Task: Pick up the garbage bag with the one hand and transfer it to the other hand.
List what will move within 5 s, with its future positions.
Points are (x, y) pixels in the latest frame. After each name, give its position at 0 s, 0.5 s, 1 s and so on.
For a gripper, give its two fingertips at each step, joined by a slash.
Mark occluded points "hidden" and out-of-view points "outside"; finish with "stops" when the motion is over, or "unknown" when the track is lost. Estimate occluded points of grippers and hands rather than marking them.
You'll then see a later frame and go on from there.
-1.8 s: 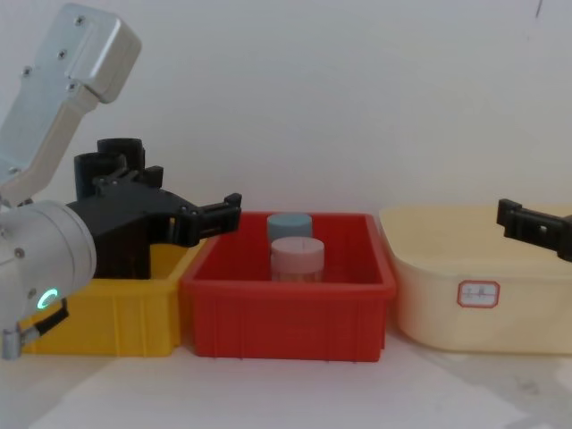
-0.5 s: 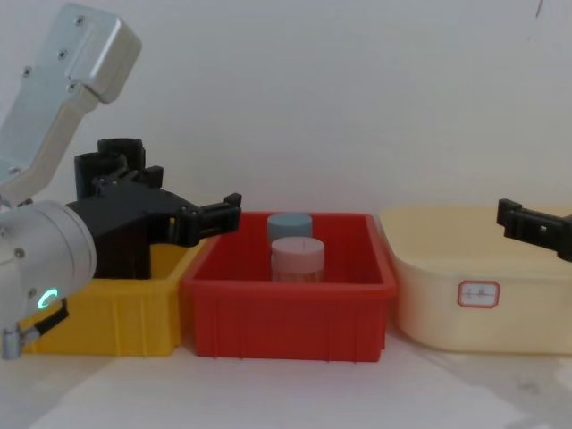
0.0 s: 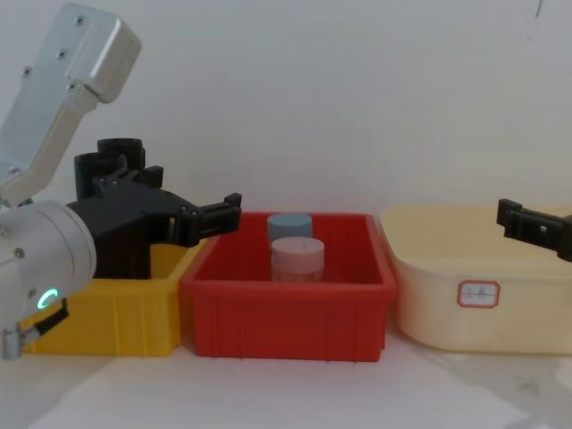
robot's right gripper: (501, 206)/outside (497, 206)/outside (464, 206)/(540, 173) (399, 217)/(459, 168) (319, 230)/(365, 180) (257, 218)/(306, 184) (244, 202)/(296, 176) (257, 223)/(307, 196) (263, 248)/(311, 220) (273, 260)/(320, 233) (271, 271)/(316, 244)

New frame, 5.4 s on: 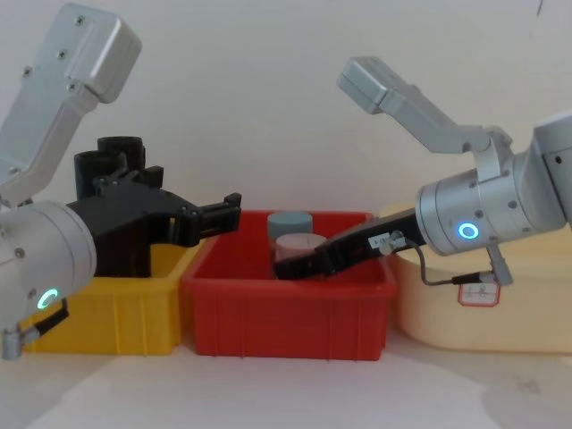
pink-lidded toothpick jar: (300, 276) (323, 230) (346, 183) (401, 140) (490, 134) hidden hidden (537, 210) (481, 267) (471, 273) (463, 277)
robot's left gripper: (166, 171)/(240, 201) (166, 171)/(240, 201) (166, 171)/(240, 201) (165, 171)/(240, 201) (166, 171)/(240, 201) (166, 171)/(240, 201) (166, 171)/(240, 201) (166, 171)/(240, 201) (165, 172)/(240, 201) (129, 151)/(208, 174) (46, 142)/(135, 158)
robot's right gripper: (276, 270)/(308, 251) (279, 262)/(309, 244) (309, 183)/(344, 167) (370, 118)/(411, 102) (458, 113)/(507, 96) (562, 156)/outside outside (532, 149)/outside (495, 148)/(570, 123) (488, 146)/(563, 121) (486, 146)/(561, 120)

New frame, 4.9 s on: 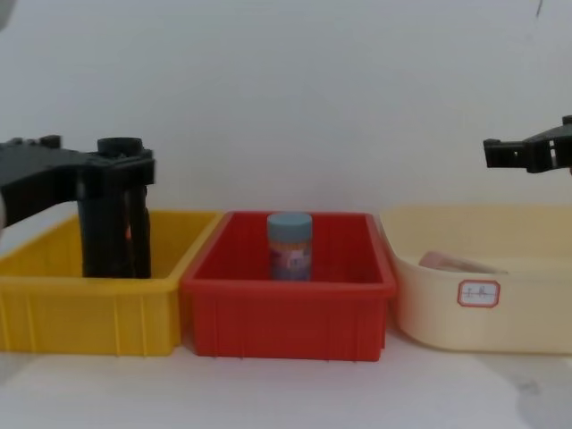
robot's left gripper: (61, 140)/(149, 157) (2, 153)/(95, 167) (30, 175)/(117, 193) (52, 183)/(134, 203) (70, 179)/(150, 197) (73, 178)/(153, 193) (81, 181)/(161, 194) (90, 176)/(169, 191) (88, 175)/(167, 189) (74, 171)/(152, 188) (71, 168)/(144, 185)

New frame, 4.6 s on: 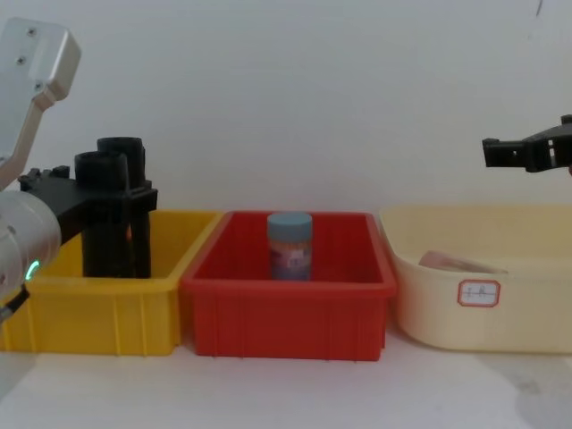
black garbage bag roll: (106, 237) (103, 236) (98, 235) (99, 230) (103, 225) (134, 189) (187, 128) (231, 93) (290, 84) (321, 79) (347, 75)
robot's left gripper: (72, 170)/(150, 187) (74, 169)/(140, 184) (87, 171)/(125, 180) (90, 172)/(121, 179) (96, 161)/(125, 168) (128, 121)/(157, 127) (179, 62)/(206, 67) (228, 27)/(255, 32) (288, 19)/(313, 22) (328, 3)/(354, 4) (345, 5)/(370, 6)
robot's right gripper: (485, 145)/(560, 120) (485, 145)/(560, 120) (485, 145)/(560, 120) (485, 145)/(560, 120) (485, 145)/(560, 120) (485, 145)/(560, 120) (485, 145)/(560, 120) (476, 137)/(549, 110) (437, 108)/(505, 78) (385, 93)/(445, 65) (363, 101)/(415, 76)

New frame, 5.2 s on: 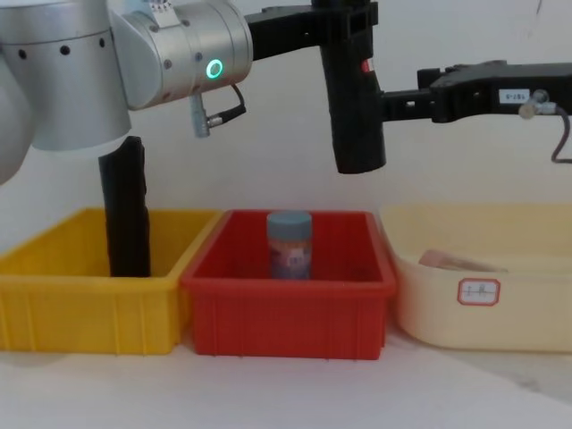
black garbage bag roll: (350, 78) (355, 82) (356, 83) (354, 82) (352, 81) (352, 81) (353, 80) (359, 79) (364, 77) (382, 75) (449, 71)
robot's left gripper: (349, 8)/(375, 9) (355, 12)/(381, 14) (355, 12)/(381, 14) (351, 11)/(378, 12) (349, 10)/(375, 12) (347, 10)/(374, 11) (348, 10)/(374, 12) (347, 10)/(373, 12) (334, 9)/(390, 12) (327, 9)/(396, 13) (327, 9)/(396, 13)
robot's right gripper: (363, 100)/(415, 77) (356, 104)/(409, 80) (345, 113)/(398, 89) (334, 126)/(386, 102) (323, 138)/(375, 115) (318, 141)/(366, 121) (325, 138)/(354, 126) (325, 139)/(354, 126) (325, 140)/(354, 127) (351, 131)/(382, 120) (415, 120)/(448, 111)

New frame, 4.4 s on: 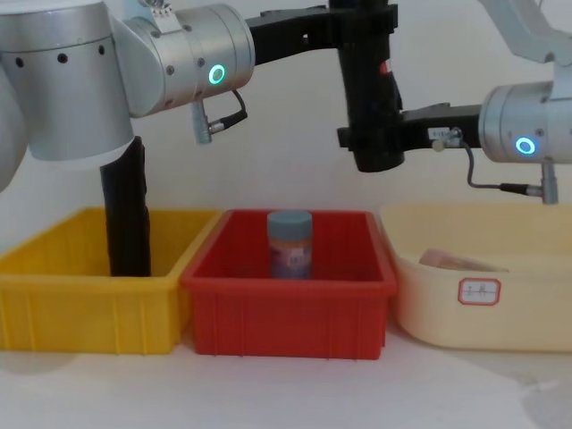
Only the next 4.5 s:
black garbage bag roll: (368, 76) (436, 72) (503, 67) (570, 63) hidden hidden hidden hidden hidden hidden
robot's right gripper: (344, 133)/(374, 122) (399, 121)/(432, 112) (470, 120)/(506, 113) (550, 118)/outside outside outside outside outside outside outside

